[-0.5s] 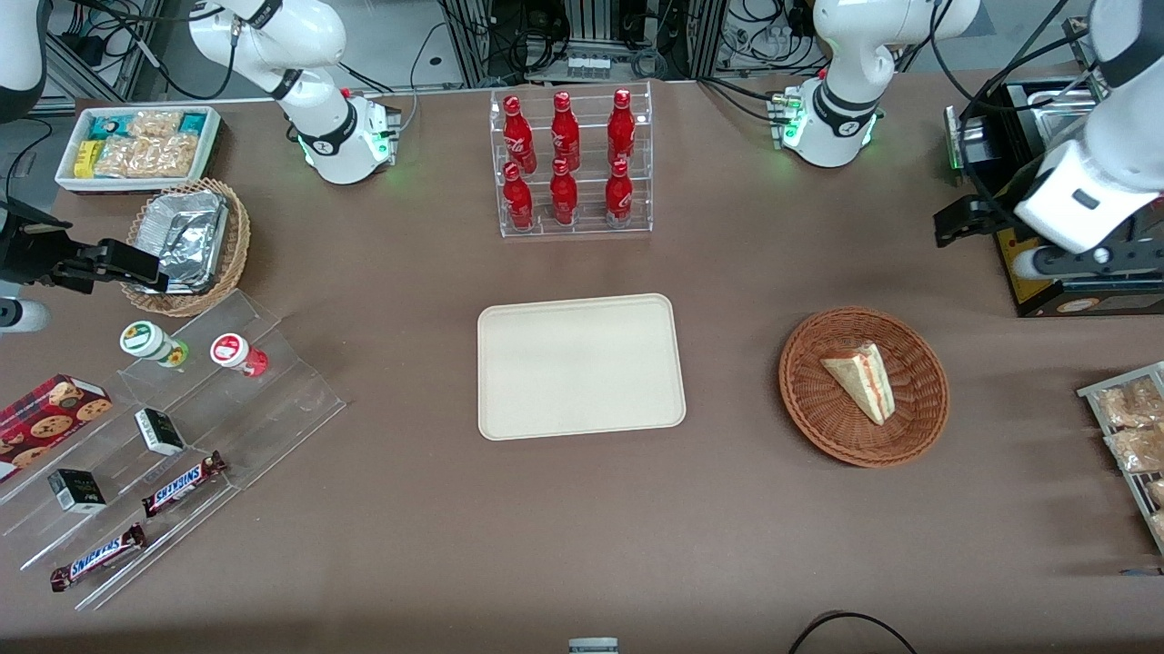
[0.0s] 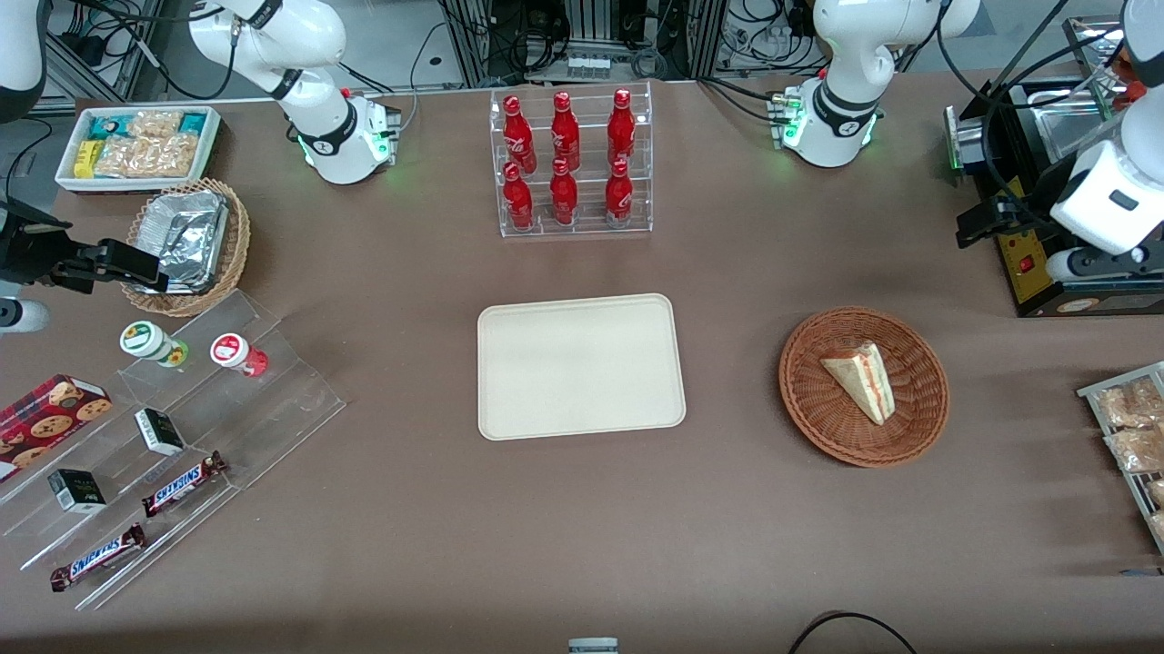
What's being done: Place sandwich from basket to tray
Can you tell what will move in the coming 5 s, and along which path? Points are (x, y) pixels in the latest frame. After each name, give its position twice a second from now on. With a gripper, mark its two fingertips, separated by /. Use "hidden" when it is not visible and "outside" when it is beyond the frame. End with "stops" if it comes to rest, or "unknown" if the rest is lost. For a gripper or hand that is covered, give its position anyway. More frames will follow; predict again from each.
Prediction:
triangular sandwich: (862, 380) (862, 380) (862, 380) (862, 380) (862, 380) (862, 380) (862, 380) (859, 374) (814, 372) (739, 376) (654, 371)
gripper: (961, 242)/(1033, 234) (929, 294)/(993, 287) (897, 332)/(955, 323) (881, 360)/(929, 338) (858, 373)/(896, 342) (848, 377)/(884, 347) (844, 378)/(873, 353) (858, 358)/(870, 350) (815, 352)/(823, 349) (734, 350)/(743, 349) (651, 349)/(659, 349)

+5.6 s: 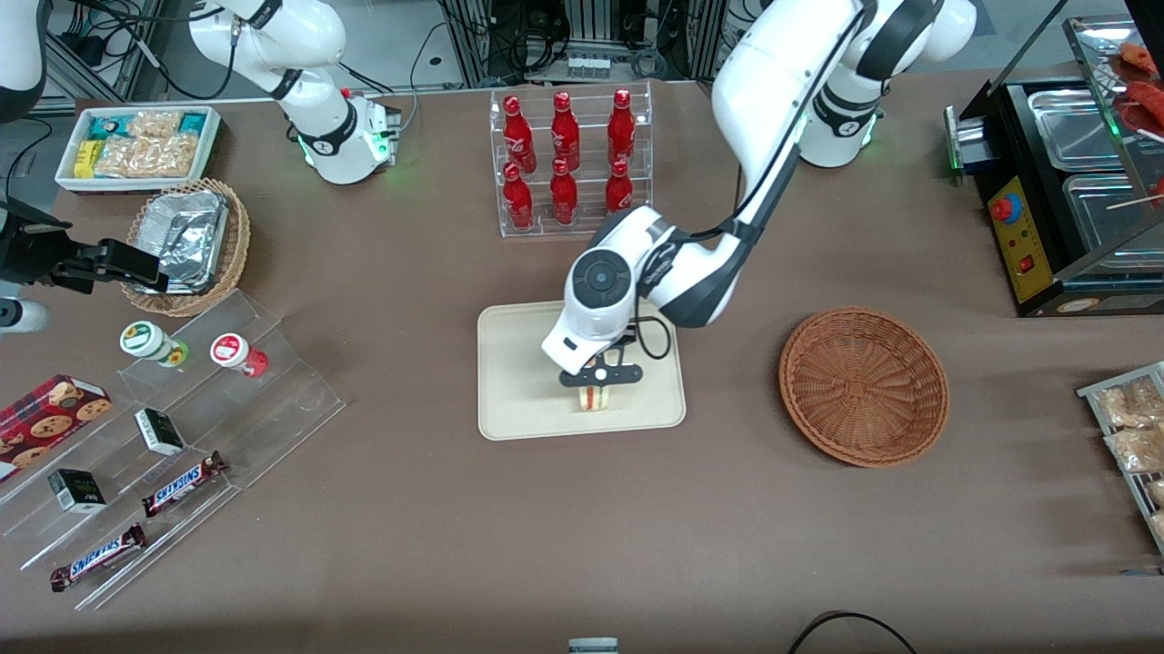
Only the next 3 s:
gripper: (589, 350)/(597, 349) (583, 348)/(591, 347) (577, 347)/(598, 344) (557, 339)/(608, 332) (607, 353)/(666, 346) (745, 360)/(809, 361) (870, 320)/(937, 327)

